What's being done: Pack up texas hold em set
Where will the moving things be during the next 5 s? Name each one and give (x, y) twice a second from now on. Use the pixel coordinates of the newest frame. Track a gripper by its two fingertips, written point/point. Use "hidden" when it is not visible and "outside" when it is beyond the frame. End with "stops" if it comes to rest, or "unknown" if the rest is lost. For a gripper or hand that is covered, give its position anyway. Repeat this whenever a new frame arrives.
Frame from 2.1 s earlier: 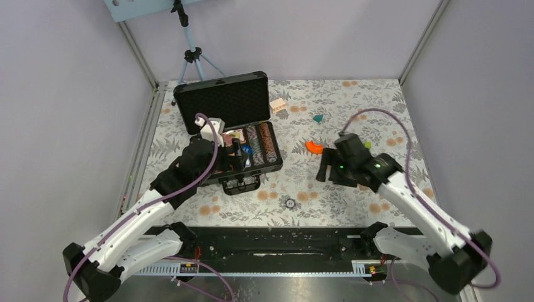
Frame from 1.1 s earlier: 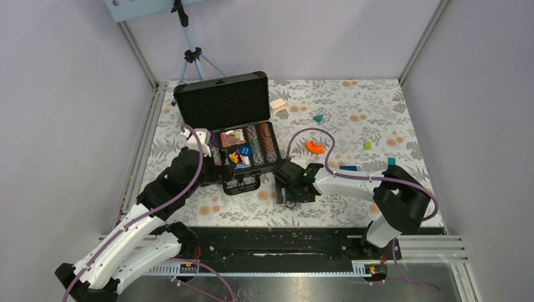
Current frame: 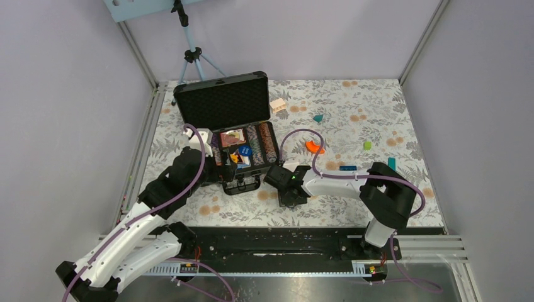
blue toy brick: (348, 169) (348, 169) (348, 169) (348, 169) (349, 169) (346, 156) hidden (346, 150) stops
robot's left gripper: (211, 163)/(236, 164) (212, 163)/(237, 165) (226, 170)/(247, 169) (241, 180)/(258, 177) (241, 178)/(257, 174) (235, 178)/(252, 175) (235, 179)/(253, 176) (237, 176)/(255, 173) (236, 175)/(255, 173) (241, 167)/(260, 163) (246, 164)/(264, 159)
robot's right gripper: (286, 204)/(297, 202) (287, 203)/(296, 202) (287, 203)/(296, 201) (286, 198)/(294, 196) (282, 193)/(289, 190) (297, 183)/(305, 181) (320, 168)/(329, 169) (350, 163)/(359, 167) (357, 160)/(368, 167) (355, 157)/(372, 168) (371, 164)/(384, 176)

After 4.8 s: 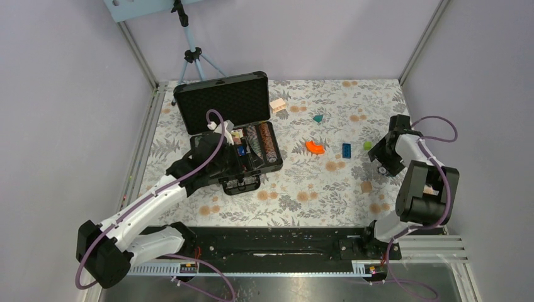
robot's left gripper: (244, 166)/(263, 161) (247, 163)/(265, 159) (248, 164)/(266, 160) (249, 164)/(267, 160) (283, 137)/(302, 140) (346, 142)/(359, 155) (353, 140)/(365, 156) (312, 134)/(328, 151) (296, 136)/(313, 152) stops
robot's right gripper: (373, 161)/(387, 174) (374, 165)/(386, 177) (376, 163)/(386, 173) (376, 160)/(386, 170) (387, 130)/(397, 143) (380, 124)/(390, 136) (369, 136)/(381, 148) (377, 151)/(388, 162) (381, 156)/(388, 163) (381, 161)/(386, 166) (392, 165)/(395, 169)

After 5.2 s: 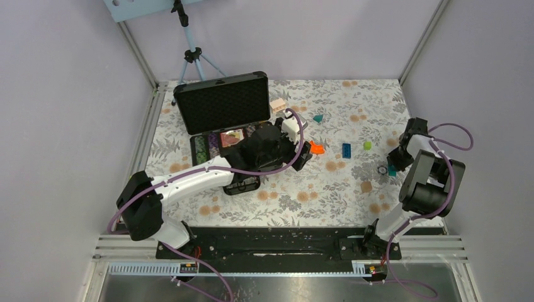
robot's right gripper: (391, 166)/(394, 169) (383, 164)/(384, 165) (392, 171)/(392, 171) (393, 173)/(393, 173) (389, 171)/(389, 171) (384, 168)/(384, 168) (396, 168)/(396, 168) (399, 170)/(399, 170) (400, 164)/(411, 174) (398, 164)/(406, 172) (395, 166)/(402, 172)

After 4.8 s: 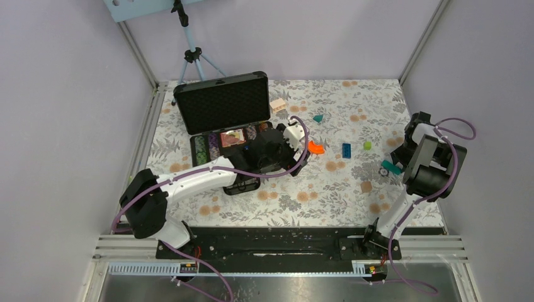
black and white poker chip: (384, 172) (381, 174) (379, 175) (377, 176) (376, 178) (373, 183) (371, 191) (368, 199) (366, 204) stops
teal rectangular block: (391, 167) (388, 169) (384, 168) (379, 168) (377, 169) (373, 174) (370, 181) (367, 188) (362, 193) (357, 196) (356, 196)
small wooden cube: (365, 187) (365, 187) (365, 187) (365, 187) (365, 187) (365, 187) (363, 189) (360, 192) (357, 198) (356, 202) (355, 203)
robot's left gripper: (291, 145)/(307, 161) (291, 144)/(306, 161) (285, 148)/(300, 166) (283, 149)/(298, 168) (277, 151)/(292, 168) (271, 151)/(286, 170) (268, 153)/(281, 174) stops
robot's right gripper: (396, 165)/(403, 172) (394, 167)/(400, 174) (394, 170)/(397, 173) (386, 167)/(391, 171) (383, 167)/(388, 171) (380, 172)/(385, 176) (377, 179)/(382, 182) (372, 186)/(379, 190) (366, 190)/(374, 195) (360, 190)/(370, 198) (366, 180)/(375, 189)

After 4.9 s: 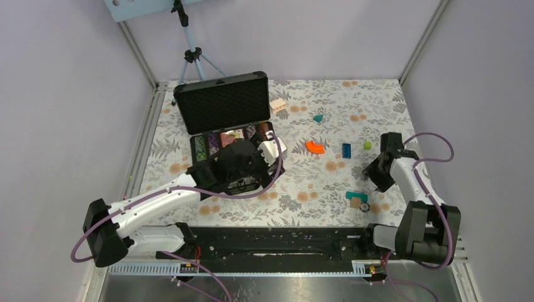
teal rectangular block: (356, 196) (356, 196) (356, 196) (356, 196) (356, 196) (356, 196) (347, 188) (337, 180) (330, 175) stops
small wooden cube: (355, 203) (355, 203) (355, 203) hidden hidden hidden hidden hidden hidden hidden (323, 189)
robot's left gripper: (266, 151)/(280, 172) (288, 142)/(303, 158) (349, 174)/(357, 190) (369, 177)/(374, 192) (371, 193)/(373, 214) (372, 196)/(373, 209) (367, 200)/(367, 208) (347, 190)/(348, 196) (320, 171)/(321, 176) (327, 139)/(331, 150) (287, 132)/(305, 146)
robot's right gripper: (367, 179)/(376, 188) (379, 155)/(388, 165) (395, 134)/(404, 146) (389, 140)/(399, 152) (386, 143)/(395, 155) (385, 143)/(395, 154) (383, 142)/(393, 154) (380, 142)/(390, 153) (378, 143)/(389, 155) (367, 151)/(379, 162) (340, 166)/(355, 175)

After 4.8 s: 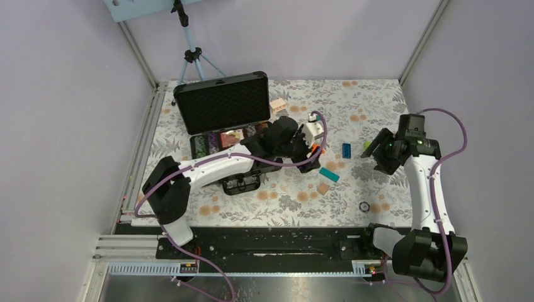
small wooden cube: (323, 189) (323, 189) (323, 189) (323, 188) (341, 190) (369, 196) (374, 201) (372, 203) (369, 205) (364, 204) (356, 198)
robot's left gripper: (311, 150)/(320, 163) (256, 120)/(279, 135) (230, 142)/(252, 157) stops
robot's right gripper: (361, 156)/(374, 166) (327, 183)/(343, 191) (319, 182)/(333, 190) (318, 184)/(329, 189) (331, 183)/(337, 186) (368, 195)/(374, 199) (378, 197)/(384, 200) (378, 201)/(383, 204) (370, 202)/(376, 204) (365, 202)/(371, 204) (358, 197)/(364, 200)

